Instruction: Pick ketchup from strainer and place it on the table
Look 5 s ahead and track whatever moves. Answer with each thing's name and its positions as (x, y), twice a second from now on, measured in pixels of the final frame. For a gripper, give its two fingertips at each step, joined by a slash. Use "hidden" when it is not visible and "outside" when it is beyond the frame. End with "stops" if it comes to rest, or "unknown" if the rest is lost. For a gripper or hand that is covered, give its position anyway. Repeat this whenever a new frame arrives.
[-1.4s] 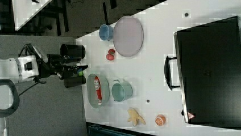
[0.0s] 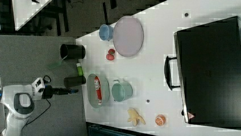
red ketchup bottle: (98, 89) (98, 89) (98, 89) (99, 89) (96, 88) (85, 85) (74, 82) (91, 80) (118, 78) (140, 77) (144, 78)
robot gripper: (78, 91)/(71, 91) (81, 89)/(74, 90) (96, 92)/(89, 92) (102, 91)/(97, 91) (99, 88)/(95, 88) (89, 85)/(84, 84) (79, 82)/(73, 81) (96, 82)/(89, 79) (122, 82)/(115, 78) (143, 82)/(136, 77) (146, 83)/(140, 79)

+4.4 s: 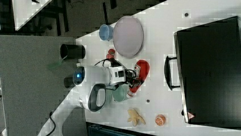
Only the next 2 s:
red ketchup bottle: (139, 77) (143, 78) (146, 78) (145, 77) (144, 77)
robot gripper: (143, 82)/(136, 77) (146, 83)/(139, 78) (134, 84)/(128, 77) (100, 84)/(95, 71) (72, 83)/(67, 65)

